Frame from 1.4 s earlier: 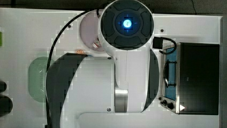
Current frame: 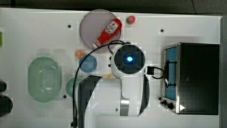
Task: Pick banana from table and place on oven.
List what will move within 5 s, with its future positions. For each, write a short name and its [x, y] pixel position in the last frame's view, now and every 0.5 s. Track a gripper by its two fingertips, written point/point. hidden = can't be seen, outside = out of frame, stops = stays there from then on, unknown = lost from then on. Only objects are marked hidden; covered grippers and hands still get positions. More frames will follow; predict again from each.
yellow peeled banana: [112, 77] hidden hidden hidden hidden hidden hidden [143, 58] [185, 71] [203, 77] hidden
gripper: [129, 82]/[117, 66] [126, 82]/[117, 69] [122, 82]/[113, 70] [117, 88]/[110, 79] [114, 80]/[111, 76] [116, 77]/[112, 72] [118, 77]/[113, 71] [148, 70]/[143, 61] [202, 81]/[197, 75] [210, 92]/[205, 86] [215, 87]/[201, 75]

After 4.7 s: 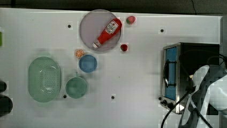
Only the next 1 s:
gripper: [212, 90]/[203, 82] [215, 83]/[199, 71] [222, 88]/[201, 75]

